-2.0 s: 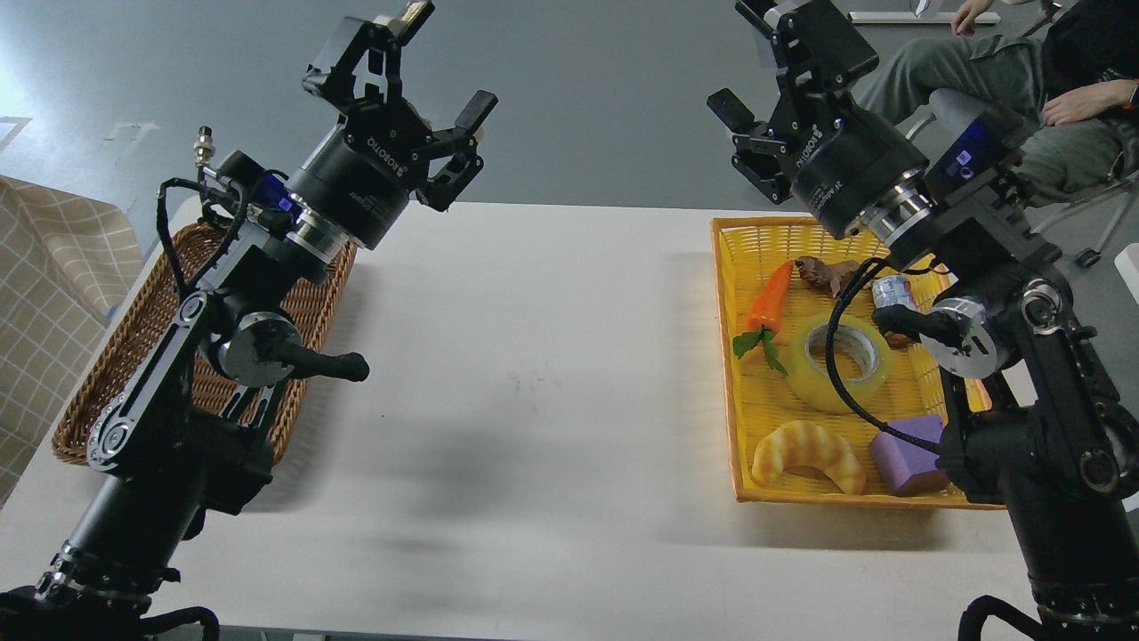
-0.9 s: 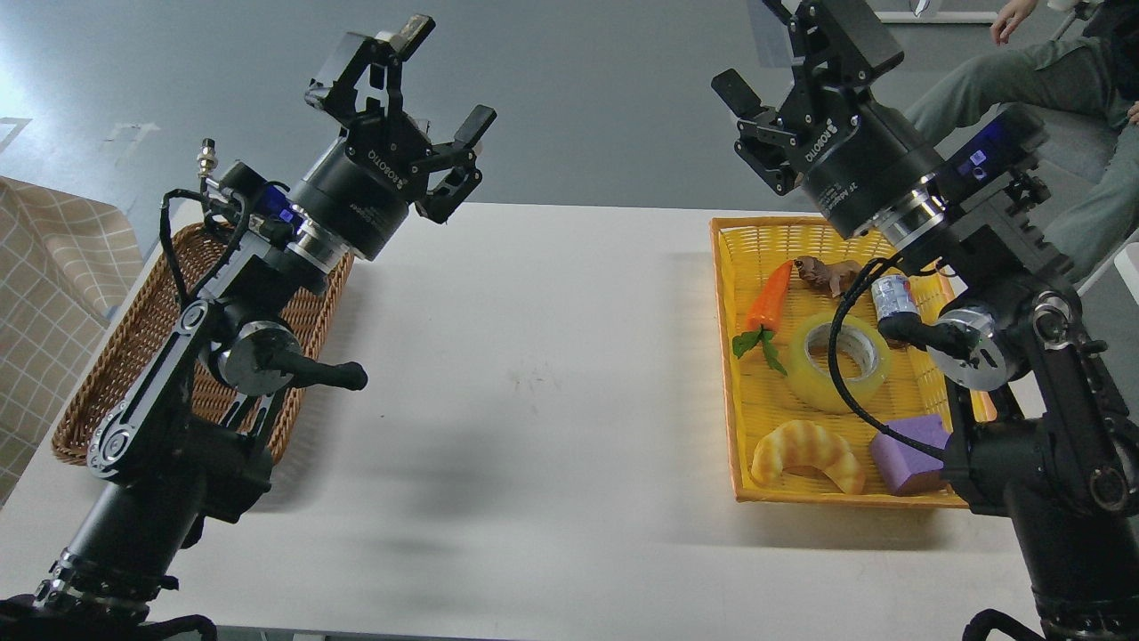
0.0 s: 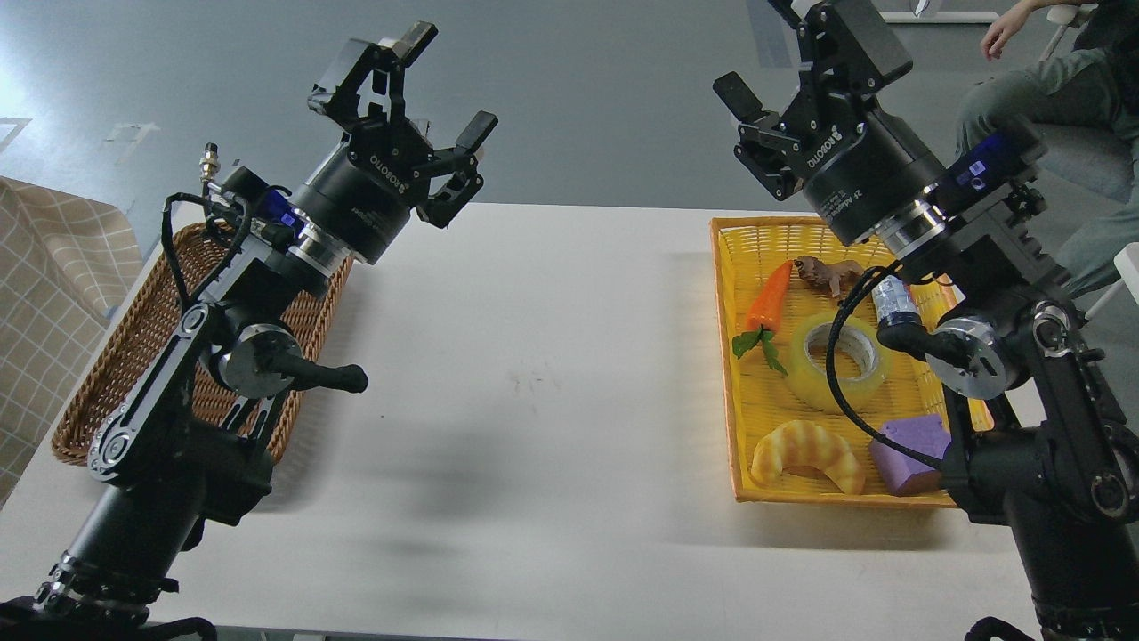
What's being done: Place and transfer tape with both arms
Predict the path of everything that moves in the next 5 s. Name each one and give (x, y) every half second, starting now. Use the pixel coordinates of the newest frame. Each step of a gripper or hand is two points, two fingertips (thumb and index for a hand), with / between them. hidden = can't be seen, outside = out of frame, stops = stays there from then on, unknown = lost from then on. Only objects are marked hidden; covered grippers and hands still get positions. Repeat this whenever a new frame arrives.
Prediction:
bystander's hand: (998, 52)/(986, 59) (1018, 84)/(1004, 94) (1032, 105)/(1016, 116) (1034, 112)/(1018, 124) (1041, 129)/(1023, 141) (1053, 156)/(1036, 169) (1069, 157)/(1053, 170) stops
robot's left gripper: (427, 28)/(485, 110) (426, 19)/(486, 103) outside/(478, 54) outside/(437, 31) outside/(437, 69) (362, 1)/(437, 80) outside/(430, 76) outside/(423, 71) outside/(421, 75) outside/(420, 80) (347, 4)/(417, 84)
robot's right gripper: outside/(724, 72) outside/(765, 34) outside/(799, 28) outside/(776, 33) outside/(764, 60) (787, 59)/(799, 121) (796, 202)/(869, 188) (869, 270)/(943, 260) (867, 294)/(938, 293) (857, 318)/(925, 320) (864, 329)/(927, 331)

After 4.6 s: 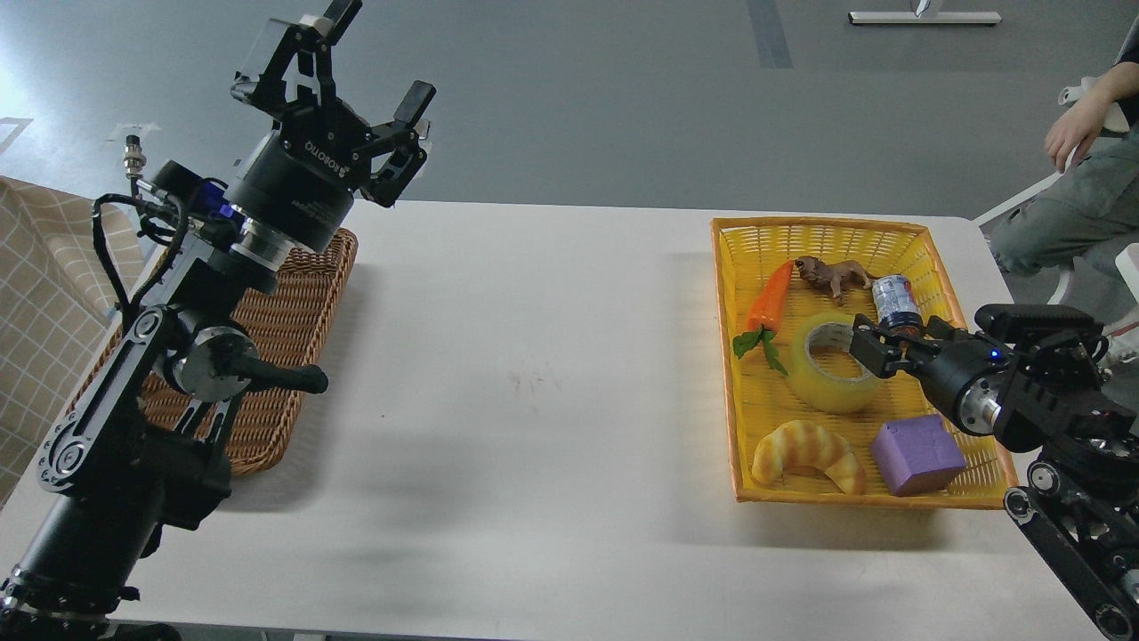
yellow tape roll: (838, 361) (838, 361) (838, 361) (838, 361) (838, 361) (838, 361) (836, 363) (861, 356) (893, 299) (755, 269) (583, 333)
bystander's hand: (1079, 155)/(1061, 171) (1075, 152)/(1058, 166) (1072, 149)/(1055, 162) (1067, 137)/(1050, 150) stops
robot's left gripper: outside/(421, 80) (343, 1)/(414, 82) (342, 6)/(413, 86) (340, 3)/(410, 84) (333, 1)/(403, 82) (335, 3)/(404, 84) outside/(396, 82) (328, 5)/(395, 86) stops
robot's right gripper: (855, 321)/(920, 323) (858, 336)/(921, 338) (844, 357)/(903, 355) (846, 349)/(902, 350) (846, 346)/(881, 346) (851, 346)/(886, 347) (860, 349)/(880, 349) (875, 354)/(883, 354) (955, 280)/(965, 278) (775, 221)/(783, 219) (591, 291)/(597, 288)

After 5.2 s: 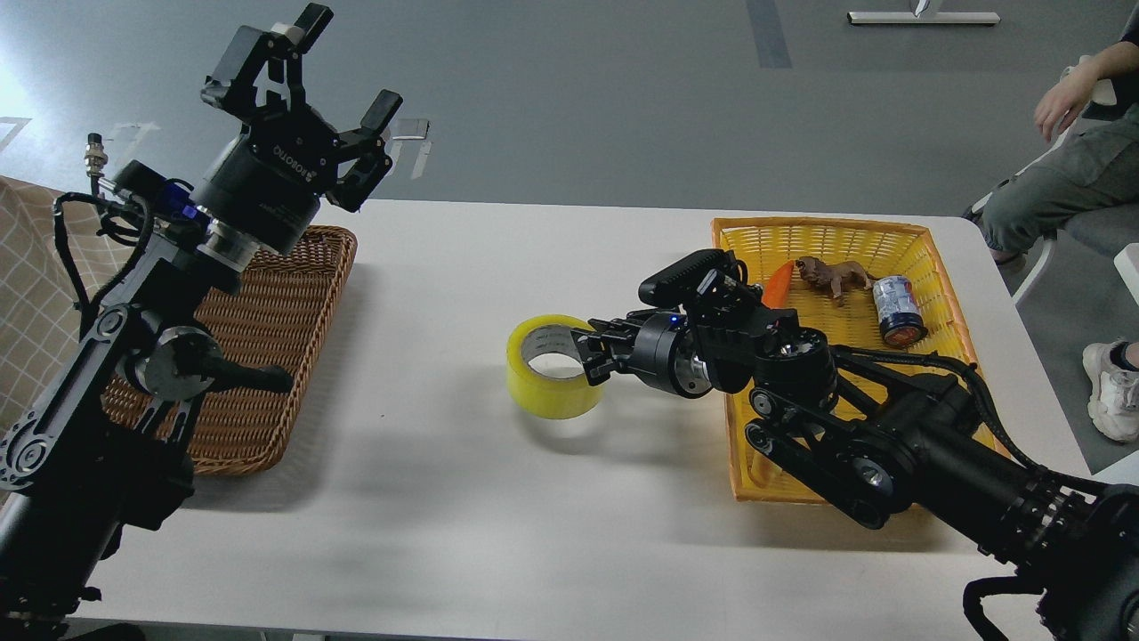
robot's left gripper: (322, 11)/(389, 90) (315, 10)/(385, 89) (311, 19)/(381, 97) (298, 20)/(370, 98) (300, 25)/(370, 102) (293, 22)/(363, 100) (285, 13)/(354, 91) (326, 23)/(403, 99) (505, 163)/(470, 172) (545, 303)/(494, 276) (555, 349)/(506, 323)
robot's right gripper: (574, 330)/(580, 327) (570, 341)/(576, 338) (578, 343)/(586, 339) (576, 354)/(596, 345) (562, 348)/(621, 322) (592, 146)/(659, 157) (763, 20)/(741, 105) outside/(796, 60) outside/(848, 12) outside outside

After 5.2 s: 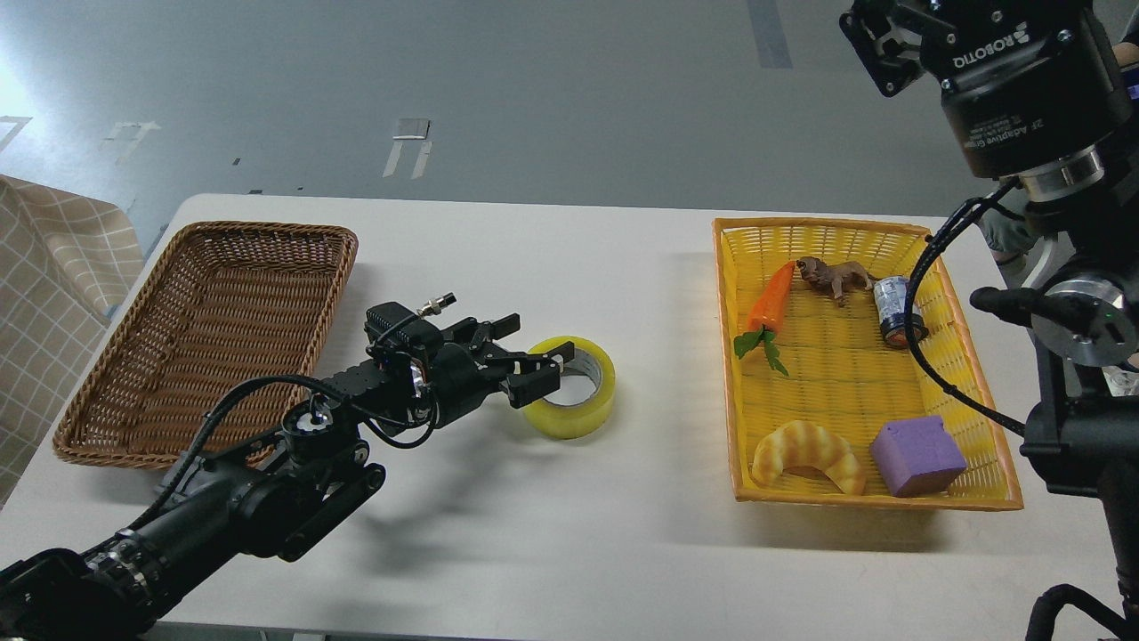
yellow tape roll: (566, 386) (566, 386) (567, 397) (555, 361) (527, 295) (490, 231) (355, 203) (236, 256) (203, 304) (208, 313) (226, 301)
robot's left gripper: (568, 347)/(519, 321) (567, 357)/(529, 336) (559, 364)/(550, 358) (559, 348)/(556, 346) (548, 306)/(545, 304) (475, 195)/(471, 192) (336, 166)/(331, 163) (211, 219)/(205, 217) (162, 278)/(154, 276) (185, 288)/(151, 280) (190, 295)/(122, 287)
robot's right gripper: outside outside outside/(862, 9) outside/(872, 28) outside/(869, 30) outside/(869, 31) outside/(850, 44) outside/(845, 50) outside/(840, 58) outside/(840, 72) outside/(836, 78)

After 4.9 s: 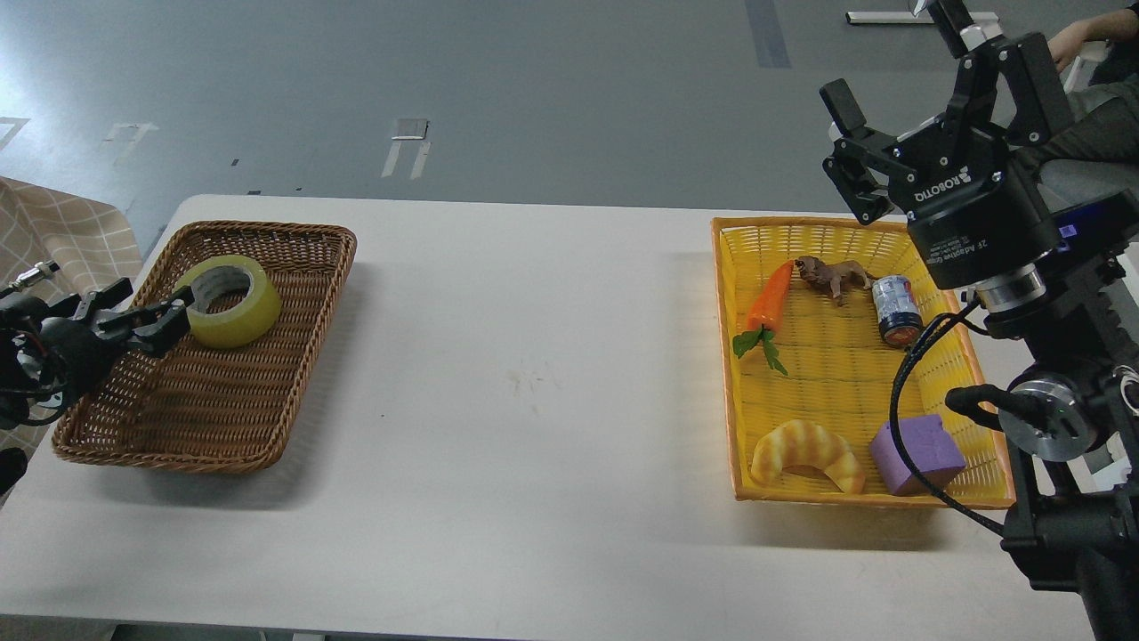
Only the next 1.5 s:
robot's left gripper: (188, 291)/(120, 283) (156, 201)/(96, 219) (235, 16)/(236, 78) outside/(422, 3)
robot's right gripper: outside/(836, 78) (936, 10)/(833, 90) outside/(835, 71) outside/(807, 70)

